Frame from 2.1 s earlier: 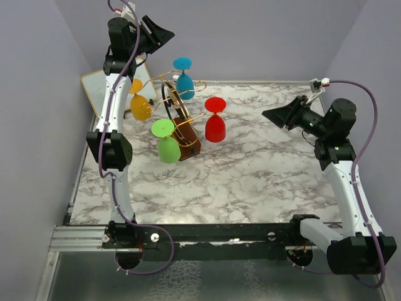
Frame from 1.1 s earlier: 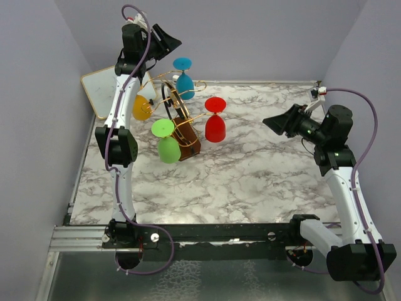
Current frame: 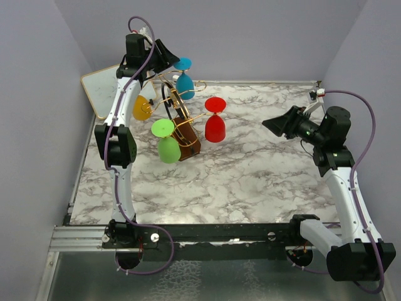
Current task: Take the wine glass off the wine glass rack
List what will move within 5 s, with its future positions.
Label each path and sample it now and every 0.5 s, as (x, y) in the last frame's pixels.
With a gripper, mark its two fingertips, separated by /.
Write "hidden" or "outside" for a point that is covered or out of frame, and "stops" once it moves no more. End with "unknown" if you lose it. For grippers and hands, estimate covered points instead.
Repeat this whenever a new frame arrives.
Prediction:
blue wine glass: (184, 80) (183, 80) (178, 76) (182, 73) (184, 72) (184, 74) (183, 77) (184, 75) (186, 76) (187, 77) (187, 80)
robot's left gripper: (172, 63)/(178, 59) (176, 62)/(179, 60) (175, 60)/(175, 60) (178, 56)/(178, 56) (179, 56)/(179, 56) (180, 56)/(180, 56) (179, 60)/(179, 60) (180, 59)/(180, 59) (182, 59)/(182, 59) (184, 60)/(184, 60) (185, 65)/(185, 65)

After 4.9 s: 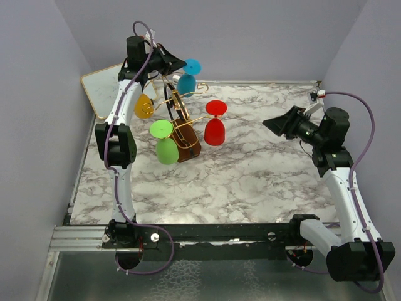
blue wine glass: (188, 80) (180, 80) (177, 73) (162, 61) (148, 40) (188, 103) (200, 142) (197, 164) (197, 168) (199, 170) (200, 171)
robot's left gripper: (185, 63)/(185, 63) (175, 65)/(175, 65) (171, 56)/(171, 56) (159, 48)/(159, 48) (148, 46)/(148, 46) (163, 110)/(163, 110) (170, 163)/(170, 163) (165, 194)/(165, 194) (165, 194)/(165, 194) (165, 194)/(165, 194) (166, 191)/(164, 199)
robot's right gripper: (265, 121)/(271, 122) (264, 121)/(271, 122) (264, 122)/(270, 123) (263, 117)/(269, 117) (258, 114)/(260, 110) (256, 120)/(252, 111) (248, 124)/(244, 116) (237, 155)/(228, 143) (229, 160)/(218, 147) (224, 168)/(215, 159) (221, 168)/(220, 167)

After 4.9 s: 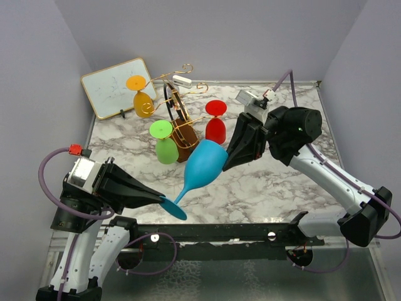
blue wine glass: (200, 171) (199, 168) (205, 90) (263, 78) (270, 104) (264, 113) (259, 117) (255, 117) stops
robot's left gripper: (164, 195)/(164, 196) (162, 172)/(162, 209) (149, 114)/(164, 130) (128, 98)/(144, 95) (118, 95)/(133, 90) (108, 102)/(122, 94) (114, 102)/(127, 93) (114, 105)/(127, 96) (112, 101)/(122, 90) (122, 92)/(126, 83) (124, 86)/(126, 78)
robot's right gripper: (220, 167)/(219, 166) (220, 170)/(219, 168) (203, 91)/(204, 90) (266, 67)/(267, 67) (260, 106)/(262, 106) (257, 110)/(258, 110) (253, 116)/(256, 116) (251, 112)/(259, 111) (257, 105)/(267, 103) (248, 113)/(257, 110) (247, 111)/(255, 109)

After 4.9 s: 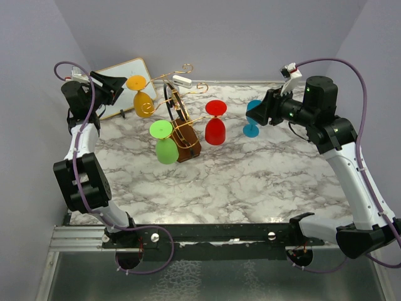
yellow wine glass: (142, 98) (140, 98) (139, 97) (138, 96) (139, 96) (145, 89) (138, 69) (157, 66) (189, 96) (193, 150) (188, 172)
robot's left gripper: (122, 86)/(125, 78) (129, 83)/(130, 76) (131, 79)/(131, 79) (128, 80)/(128, 80) (128, 80)/(128, 80) (136, 70)/(136, 70) (132, 63)/(132, 63) (124, 31)/(124, 31) (172, 82)/(172, 82) (164, 190)/(164, 190) (160, 206)/(160, 206)
robot's right gripper: (247, 112)/(256, 110) (247, 111)/(255, 108) (247, 112)/(255, 109) (248, 112)/(256, 109) (247, 112)/(255, 110) (247, 112)/(255, 109) (246, 113)/(254, 110) (240, 118)/(245, 113) (240, 134)/(239, 124) (250, 159)/(246, 142) (246, 156)/(233, 139)

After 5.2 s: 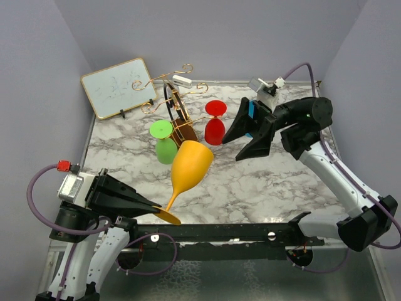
yellow wine glass: (188, 173) (188, 173) (189, 173) (189, 171) (188, 167) (186, 93) (300, 90) (292, 110) (285, 120) (275, 112) (274, 110)
robot's left gripper: (160, 207)/(160, 207) (160, 206)/(160, 206) (159, 206)/(159, 206) (159, 205)/(159, 207) (164, 182)/(156, 226) (148, 132)/(158, 162) (145, 114)/(153, 115) (140, 129)/(148, 127) (138, 135)/(147, 133) (137, 140)/(150, 138) (136, 143)/(149, 140)
robot's right gripper: (235, 157)/(222, 142) (225, 167)/(209, 152) (213, 170)/(204, 163) (210, 170)/(209, 168) (214, 174)/(212, 172) (192, 97)/(193, 96) (285, 79)/(286, 79) (286, 104)/(287, 104) (277, 119)/(279, 119) (270, 109)/(276, 111) (270, 97)/(277, 98)

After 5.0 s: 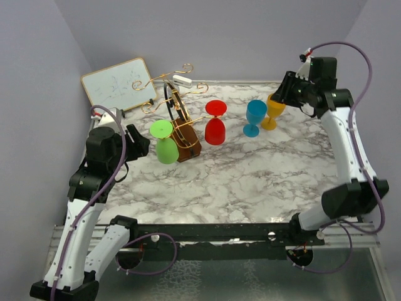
robot's left gripper: (136, 143)/(149, 140) (138, 138)/(151, 132) (112, 74)/(124, 65) (120, 116)/(123, 108) (146, 124)/(150, 119) (152, 130)/(155, 125) (154, 128)/(156, 124) (157, 125)/(158, 124) (158, 125)/(158, 125) (156, 126)/(156, 126) (156, 128)/(156, 128)
robot's right gripper: (270, 98)/(278, 100) (266, 143)/(273, 141) (271, 139)/(278, 136) (262, 128)/(268, 126) (259, 132)/(265, 130) (260, 133)/(266, 130) (260, 134)/(265, 132) stops

